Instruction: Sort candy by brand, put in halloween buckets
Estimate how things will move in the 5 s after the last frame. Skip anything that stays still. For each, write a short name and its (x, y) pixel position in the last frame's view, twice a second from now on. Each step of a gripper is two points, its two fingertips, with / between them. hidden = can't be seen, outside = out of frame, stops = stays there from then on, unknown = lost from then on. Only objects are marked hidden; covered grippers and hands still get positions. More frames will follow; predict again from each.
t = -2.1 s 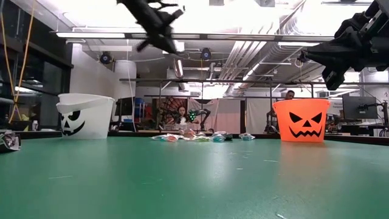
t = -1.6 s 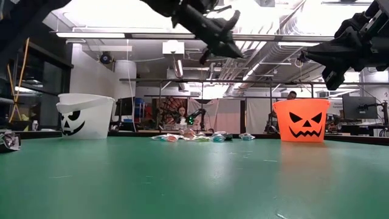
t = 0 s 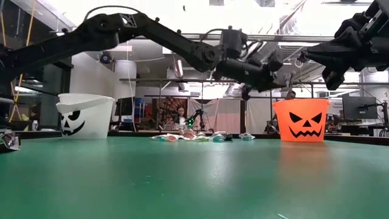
orange pumpkin bucket: (301, 120) (301, 120) (301, 120) (301, 120) (301, 120) (301, 120) (301, 120) (301, 120) (298, 120) (292, 120) (288, 120)
robot's left gripper: (284, 85)/(284, 85) (279, 89)/(284, 86) (253, 53)/(255, 48) (215, 38)/(215, 38) (173, 30)/(173, 30) (159, 6)/(159, 6) (147, 6)/(147, 6) (147, 8)/(147, 8) (148, 10)/(148, 10) stops
robot's right gripper: (309, 53)/(308, 56) (309, 53)/(308, 56) (309, 53)/(308, 56) (308, 34)/(306, 37) (299, 38)/(299, 39) (284, 94)/(284, 94) (275, 102)/(275, 102) (288, 102)/(288, 102) (274, 105)/(274, 105) (269, 104)/(269, 104) (258, 98)/(258, 98)

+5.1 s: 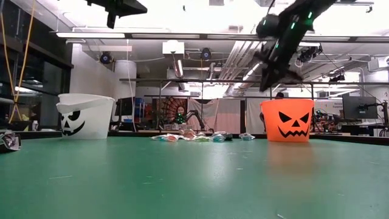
dark wrapped chocolate: (226, 136) (226, 136) (226, 136) (226, 136) (226, 136) (226, 136) (226, 136) (226, 136) (226, 136) (226, 136) (226, 110)
robot's right gripper: (260, 90)/(260, 90) outside outside outside outside outside (208, 85)/(209, 87) (208, 110)/(219, 113) (222, 131)/(235, 130) (221, 138)/(233, 138) (222, 116)/(223, 117)

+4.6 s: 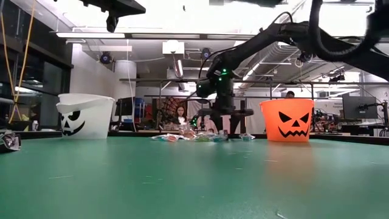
dark wrapped chocolate: (225, 135) (226, 103) (282, 88) hidden hidden hidden hidden hidden hidden hidden hidden
dark wrapped chocolate: (202, 135) (202, 135) (202, 135) (202, 135) (202, 135) (202, 135) (202, 135) (202, 135) (205, 129) (216, 96) (257, 84)
robot's left gripper: (146, 12)/(146, 12) (146, 13)/(146, 13) (145, 15)/(145, 15) (145, 18)/(145, 18) (144, 21)/(144, 21) (143, 21)/(143, 21) (147, 4)/(147, 4) (147, 7)/(147, 7) (146, 14)/(146, 14) (145, 16)/(145, 16) (145, 17)/(145, 17)
robot's right gripper: (222, 138)/(230, 138) (223, 103)/(223, 103) (276, 89)/(277, 89) (279, 89)/(280, 89) (274, 90)/(280, 90) (224, 67)/(234, 76) (192, 99)/(203, 106) (195, 125)/(208, 128) (196, 134)/(206, 137) (206, 98)/(206, 98) (259, 87)/(259, 87)

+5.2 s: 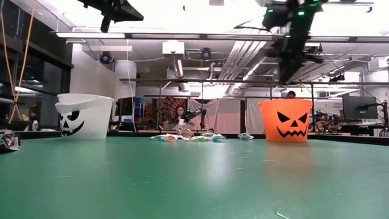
dark wrapped chocolate: (282, 84) (281, 99) hidden hidden hidden hidden hidden hidden hidden hidden hidden
robot's left gripper: (144, 19)/(144, 19) (145, 24)/(145, 24) (145, 24)/(145, 24) (145, 24)/(145, 24) (145, 24)/(145, 24) (146, 23)/(146, 23) (146, 23)/(146, 23) (149, 32)/(149, 32) (172, 62)/(172, 62) (177, 118)/(178, 117) (172, 129)/(182, 127)
robot's right gripper: (281, 85)/(281, 85) (280, 97)/(284, 98) (248, 69)/(259, 77) (194, 98)/(207, 106) (165, 104)/(177, 111) (179, 116)/(192, 120) (181, 119)/(193, 124) (219, 86)/(226, 88) (269, 77)/(270, 78) (297, 84)/(298, 84) (290, 82)/(290, 82)

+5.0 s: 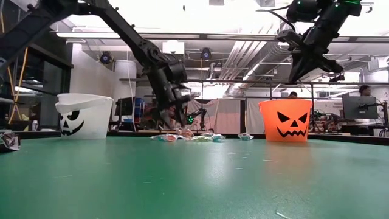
dark wrapped chocolate: (172, 136) (172, 136) (171, 135) (199, 108) (227, 80) (263, 74) hidden hidden hidden hidden hidden
robot's left gripper: (172, 129)/(182, 127) (170, 137)/(182, 135) (166, 141)/(168, 140) (171, 102)/(171, 102) (219, 65)/(219, 65) (260, 70)/(260, 70) (268, 92)/(270, 91) (234, 75)/(240, 70) (180, 73)/(187, 65) (40, 101)/(24, 95) (14, 132)/outside
robot's right gripper: (290, 82)/(290, 82) (290, 82)/(290, 82) (289, 82)/(290, 82) (278, 74)/(278, 74) (248, 21)/(248, 21) (248, 7)/(248, 8) (248, 8)/(249, 8) (248, 7)/(248, 8) (251, 21)/(251, 21) (246, 21)/(246, 21) (238, 28)/(239, 29)

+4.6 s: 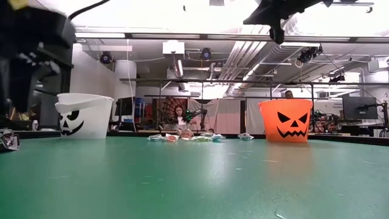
brown and silver wrapped chocolate: (9, 141) (9, 141) (10, 142) (46, 133) (134, 110) (222, 87) (278, 75) hidden hidden hidden hidden
robot's left gripper: (26, 111)/(8, 106) (20, 131)/outside (15, 135)/outside (25, 137)/(21, 136) (173, 52)/(173, 52) (242, 72)/(242, 71) (269, 82)/(272, 80) (242, 80)/(250, 78) (173, 82)/(177, 76) outside outside
robot's right gripper: (244, 22)/(244, 22) (238, 28)/(238, 29) (237, 27)/(237, 28) (237, 27)/(237, 28) outside outside outside outside outside outside outside

